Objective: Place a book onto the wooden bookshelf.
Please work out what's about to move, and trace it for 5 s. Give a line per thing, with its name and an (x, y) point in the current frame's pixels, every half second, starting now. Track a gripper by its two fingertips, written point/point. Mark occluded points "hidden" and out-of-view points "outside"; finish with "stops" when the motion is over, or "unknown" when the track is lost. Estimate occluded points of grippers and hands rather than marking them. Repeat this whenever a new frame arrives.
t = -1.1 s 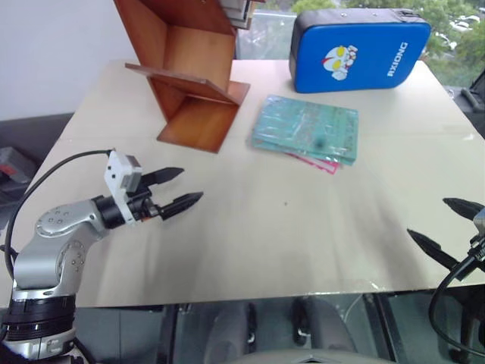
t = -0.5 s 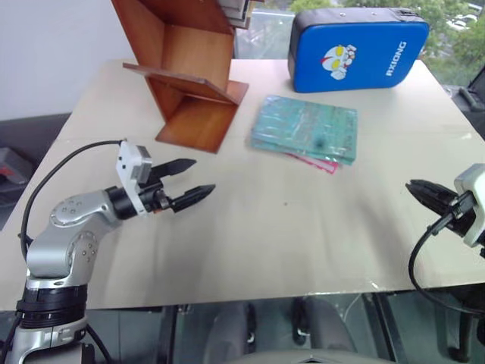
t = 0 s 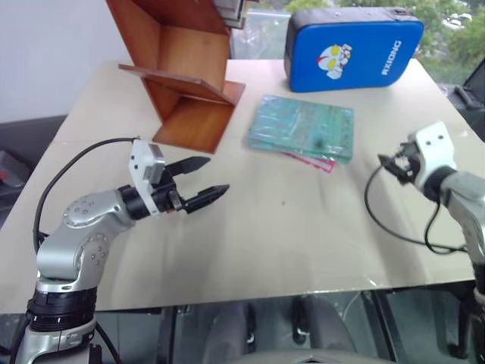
teal plastic-wrapped book: (304, 127) (295, 126) (285, 124) (285, 124) (286, 124) (289, 124) (289, 127) (293, 96) (316, 105) (327, 39) (214, 62)
left gripper: (211, 158)/(230, 185) (220, 162)/(237, 190) (227, 165)/(242, 195) (232, 154)/(251, 159) (266, 151)/(275, 132) (283, 145)/(289, 129) (279, 149)/(283, 140) (273, 116)/(278, 111) (284, 113)/(286, 109) (279, 42)/(287, 53) (191, 53)/(190, 59)
right gripper: (388, 164)/(378, 155) (363, 160)/(356, 151) (329, 160)/(323, 154) (325, 164)/(314, 169) (348, 153)/(323, 183) (345, 144)/(320, 177) (347, 142)/(321, 174) (346, 137)/(320, 169) (358, 141)/(331, 171) (386, 133)/(353, 161) (380, 105)/(345, 136)

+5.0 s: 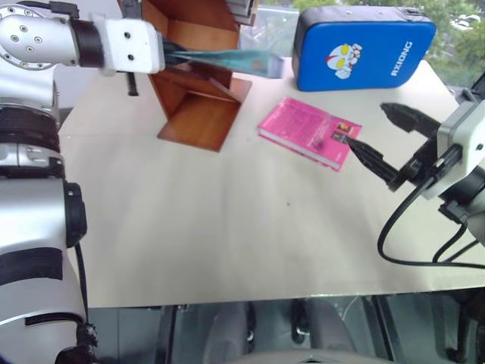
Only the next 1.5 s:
teal plastic-wrapped book: (214, 62) (194, 62) (186, 63) (186, 63)
left gripper: (191, 53)/(190, 59) (174, 51)/(176, 63) (163, 45)/(174, 79) (214, 77)/(233, 111)
right gripper: (380, 105)/(345, 136) (366, 82)/(333, 125) (361, 98)/(330, 141) (356, 143)/(330, 178)

